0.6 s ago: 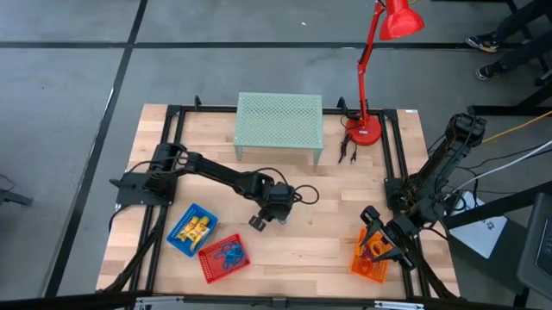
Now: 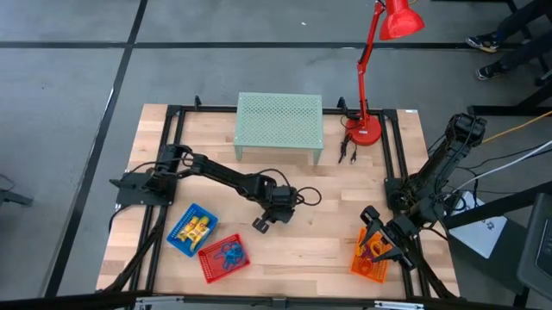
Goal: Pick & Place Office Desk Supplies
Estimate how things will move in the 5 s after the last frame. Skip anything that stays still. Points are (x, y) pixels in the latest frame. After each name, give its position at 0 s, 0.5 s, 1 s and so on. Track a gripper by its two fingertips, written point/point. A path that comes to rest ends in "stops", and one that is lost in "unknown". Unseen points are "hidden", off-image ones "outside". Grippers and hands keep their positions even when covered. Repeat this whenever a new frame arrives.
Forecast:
robot's left gripper: (280, 219)/(277, 223) (272, 219)/(272, 219) (257, 247)/(257, 247) (249, 264)/(249, 265) (232, 260)/(232, 260) (230, 253)/(230, 255) (236, 247)/(235, 256) (237, 245)/(235, 257) (240, 249)/(237, 259) outside (188, 265)/(178, 271)
robot's right gripper: (372, 262)/(360, 247) (372, 262)/(360, 247) (387, 266)/(373, 253) (384, 260)/(371, 248) (384, 259)/(371, 246) (384, 258)/(371, 246) (384, 258)/(371, 246) (384, 258)/(371, 246) (385, 258)/(372, 245) (393, 264)/(379, 252) (395, 263)/(380, 252)

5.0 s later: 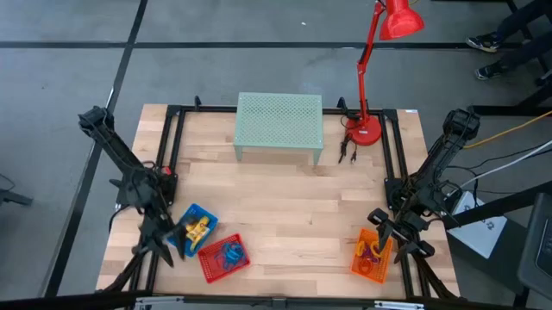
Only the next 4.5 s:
robot's left gripper: (188, 265)/(178, 271) (198, 240)/(189, 246) (217, 216)/(211, 224) (217, 215)/(210, 222) (222, 208)/(217, 216) (226, 194)/(222, 202) stops
robot's right gripper: (395, 263)/(380, 252) (378, 255)/(367, 242) (356, 238)/(347, 225) (362, 224)/(352, 211) (359, 213)/(352, 199) (355, 208)/(349, 194) stops

